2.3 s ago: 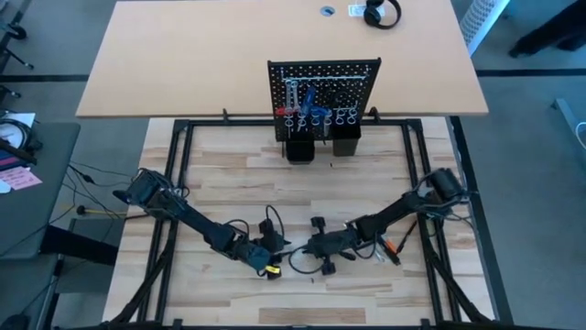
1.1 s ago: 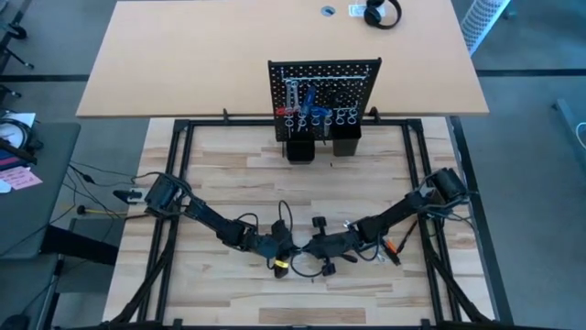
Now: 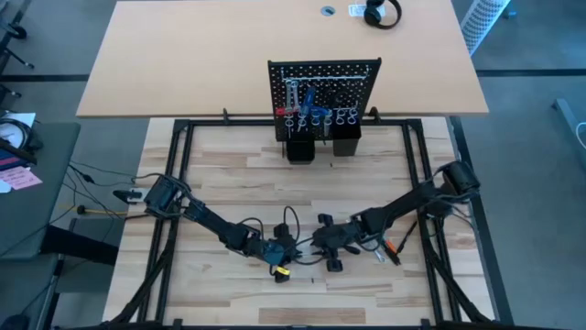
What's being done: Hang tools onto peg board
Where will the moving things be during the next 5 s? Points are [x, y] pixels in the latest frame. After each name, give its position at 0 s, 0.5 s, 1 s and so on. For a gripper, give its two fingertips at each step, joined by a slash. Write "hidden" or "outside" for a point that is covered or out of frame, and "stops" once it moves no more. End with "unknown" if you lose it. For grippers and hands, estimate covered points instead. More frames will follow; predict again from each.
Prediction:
large silver wrench: [304, 248] [306, 250] [305, 249] [306, 215] [307, 152] [305, 110] [306, 101] stops
robot's left gripper: [295, 257]/[295, 257] [295, 257]/[295, 257] [286, 249]/[287, 253] [265, 223]/[268, 228] [274, 226]/[277, 232] stops
robot's right gripper: [312, 256]/[311, 248] [319, 259]/[318, 249] [319, 249]/[319, 248] [307, 224]/[307, 223] [302, 166]/[303, 165] [302, 124]/[302, 123] [303, 117]/[303, 116] [303, 116]/[303, 116] [303, 114]/[304, 114] [302, 117]/[302, 116] [290, 147]/[290, 142]

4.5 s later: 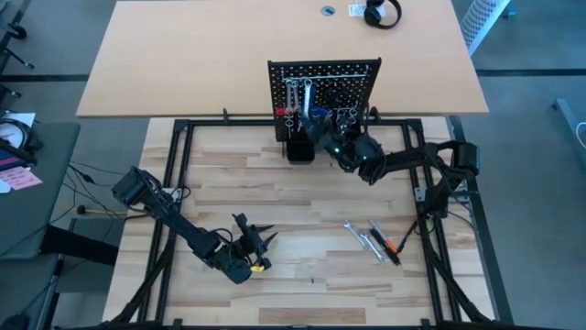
silver combination wrench: [355, 235] [355, 235] [355, 234] [355, 234] [348, 238] [332, 249] [326, 253] [326, 253] [326, 253] hidden hidden
silver combination wrench: [373, 247] [373, 247] [373, 247] [373, 247] [369, 252] [359, 262] [354, 268] [349, 271] [344, 260] hidden hidden
robot's left gripper: [274, 227]/[277, 233] [275, 228]/[277, 234] [275, 229]/[278, 235] [275, 229]/[278, 235] [276, 229]/[279, 234] [277, 228]/[280, 233] [278, 230]/[281, 236] [290, 243]/[292, 249] [323, 267]/[323, 274] [317, 257]/[318, 263] [314, 250]/[314, 255]
robot's right gripper: [302, 117]/[302, 116] [290, 147]/[290, 142] [288, 209]/[288, 198] [348, 236]/[349, 227] [371, 252]/[375, 243] [354, 270]/[355, 256] [351, 276]/[350, 263] [350, 270]/[350, 268] [333, 268]/[333, 267] [331, 273]/[331, 265] [320, 288]/[317, 274]

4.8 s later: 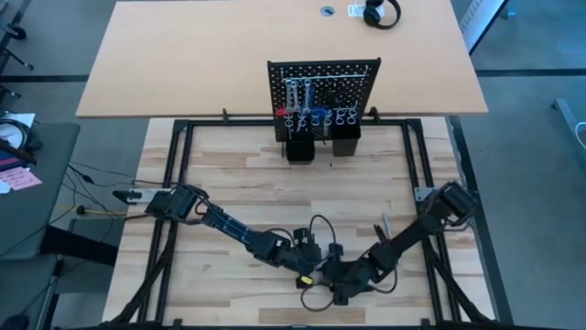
silver combination wrench: hidden hidden [314, 271] [315, 269] [316, 266] [323, 270] [325, 267] [327, 264] [325, 259] [319, 250] [317, 214]
robot's left gripper: [318, 253]/[319, 259] [309, 249]/[310, 254] [313, 259]/[313, 265] [307, 268]/[306, 273] [311, 257]/[310, 267] [309, 261]/[308, 267] [309, 263]/[309, 264] [308, 265]/[308, 265] [309, 263]/[309, 263] [301, 245]/[301, 245] [286, 231]/[286, 231]
robot's right gripper: [319, 283]/[319, 272] [326, 277]/[326, 262] [325, 274]/[326, 268] [325, 267]/[325, 267] [321, 269]/[321, 267] [325, 284]/[325, 273] [321, 284]/[322, 268] [330, 269]/[332, 253] [336, 264]/[337, 260] [335, 263]/[335, 262] [317, 230]/[317, 229]

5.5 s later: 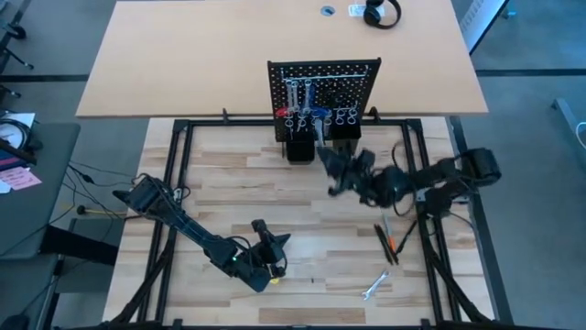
silver combination wrench: [320, 137] [321, 118] [322, 99] [322, 98] stops
robot's right gripper: [319, 151]/[319, 150] [321, 113]/[321, 113] [320, 110]/[320, 110] [320, 108]/[321, 108] [319, 109]/[321, 108] [313, 112]/[316, 107] [303, 124]/[307, 118] [299, 152]/[306, 142] [328, 183]/[335, 167] [343, 122]/[352, 111] [323, 130]/[327, 118]

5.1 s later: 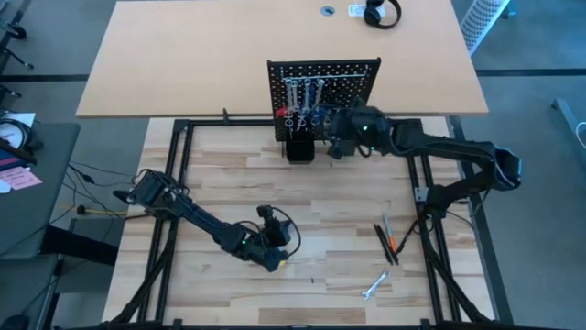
silver combination wrench: [375, 285] [375, 285] [375, 285] [375, 285] [375, 285] [375, 285] [375, 285] [375, 285] [374, 288] [328, 259] [332, 259]
robot's left gripper: [291, 222]/[291, 222] [299, 206]/[299, 206] [302, 202]/[302, 202] [301, 202]/[301, 202] [301, 202]/[301, 202] [300, 202]/[300, 202] [300, 205]/[300, 205] [300, 207]/[300, 207] [301, 222]/[301, 222] [306, 246]/[306, 246] [319, 267]/[319, 267]
robot's right gripper: [322, 126]/[327, 114] [319, 120]/[325, 110] [318, 114]/[321, 109] [322, 114]/[323, 111] [324, 118]/[325, 115] [323, 128]/[329, 113] [351, 181]/[353, 165] [380, 287]/[375, 273] [370, 285]/[365, 275] [349, 276]/[349, 266] [341, 281]/[344, 265]

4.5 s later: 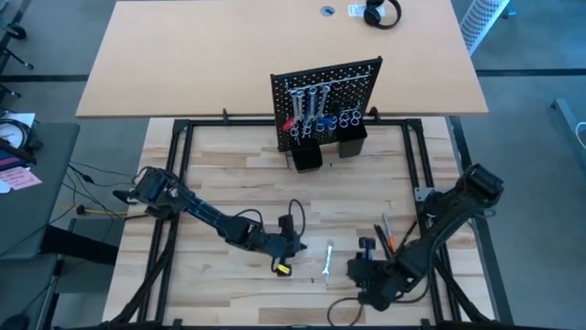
silver combination wrench: [328, 259] [332, 259] [338, 258] [346, 257] [353, 257] [354, 256] [353, 256] [353, 259] [355, 262] [351, 265] [348, 268]
orange and grey pen: [389, 233] [389, 233] [389, 233] [389, 233] [389, 233] [390, 233] [393, 230] [396, 223] stops
black pen: [385, 245] [385, 245] [385, 245] [385, 245] [385, 245] [388, 244] [393, 243] [400, 242] stops
robot's left gripper: [306, 246]/[306, 246] [319, 267]/[319, 267] [344, 253]/[344, 253] [323, 235]/[323, 235] [318, 246]/[318, 246] [321, 271]/[321, 271] [323, 273]/[323, 273] [341, 256]/[341, 256] [339, 261]/[340, 270] [340, 260]/[341, 272] [340, 267]/[340, 275]
robot's right gripper: [349, 276]/[349, 266] [341, 281]/[344, 265] [347, 277]/[352, 261] [346, 254]/[356, 241] [352, 258]/[358, 246] [347, 259]/[353, 247] [350, 256]/[352, 253] [356, 260]/[356, 259] [355, 263]/[355, 262] [347, 269]/[348, 269] [346, 271]/[347, 271]

